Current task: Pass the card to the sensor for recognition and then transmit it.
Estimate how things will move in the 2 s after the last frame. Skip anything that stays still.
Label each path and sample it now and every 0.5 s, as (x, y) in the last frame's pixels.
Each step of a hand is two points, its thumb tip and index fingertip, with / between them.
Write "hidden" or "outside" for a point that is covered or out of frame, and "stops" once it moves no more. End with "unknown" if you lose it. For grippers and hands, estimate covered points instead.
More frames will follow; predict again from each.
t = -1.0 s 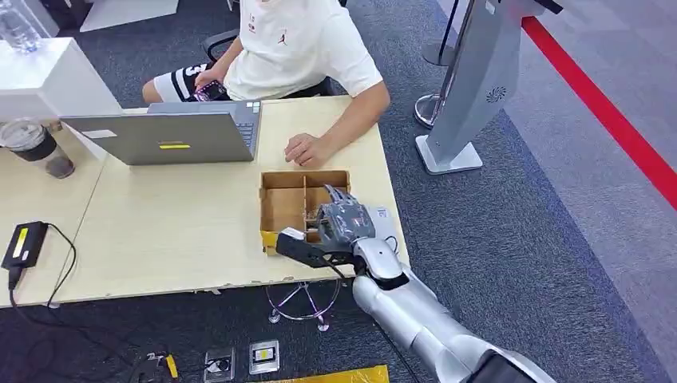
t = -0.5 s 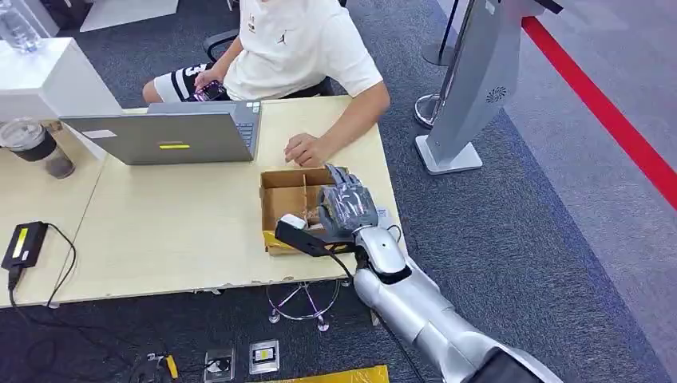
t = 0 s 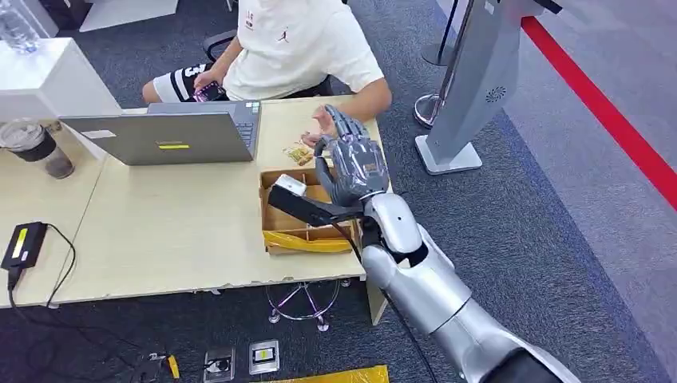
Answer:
robot hand: (323, 140)/(327, 107) (317, 102)/(322, 67) (361, 107)/(366, 73) (436, 140)/(443, 111) (512, 173)/(520, 148)
human hand on the right: (304, 138)/(316, 113) (298, 115)/(314, 118) (302, 121)/(317, 135) (314, 147)/(323, 159) (327, 173)/(329, 183)

